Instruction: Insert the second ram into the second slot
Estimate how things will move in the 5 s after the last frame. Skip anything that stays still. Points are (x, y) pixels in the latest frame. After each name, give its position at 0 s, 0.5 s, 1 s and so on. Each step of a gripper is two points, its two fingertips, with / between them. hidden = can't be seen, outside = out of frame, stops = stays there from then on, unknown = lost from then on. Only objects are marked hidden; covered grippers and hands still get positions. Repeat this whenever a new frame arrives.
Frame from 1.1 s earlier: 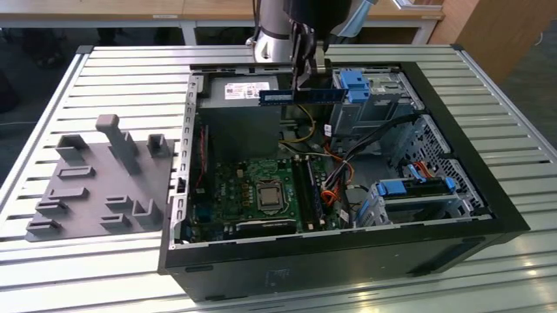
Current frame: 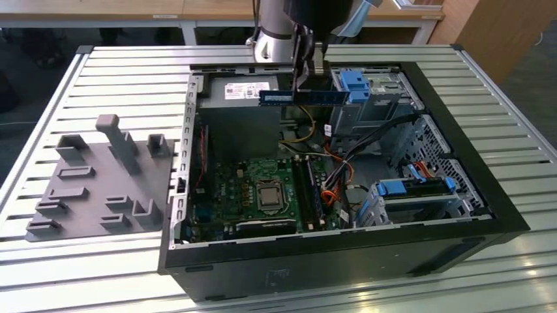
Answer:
blue RAM stick: (304, 98) (304, 99) (305, 101) (306, 104) (306, 106) (306, 107) stops
gripper: (300, 98)/(301, 100) (300, 99)/(301, 101) (301, 102)/(301, 104) (302, 105)/(302, 107) (302, 106)/(302, 108) (302, 107)/(302, 109) stops

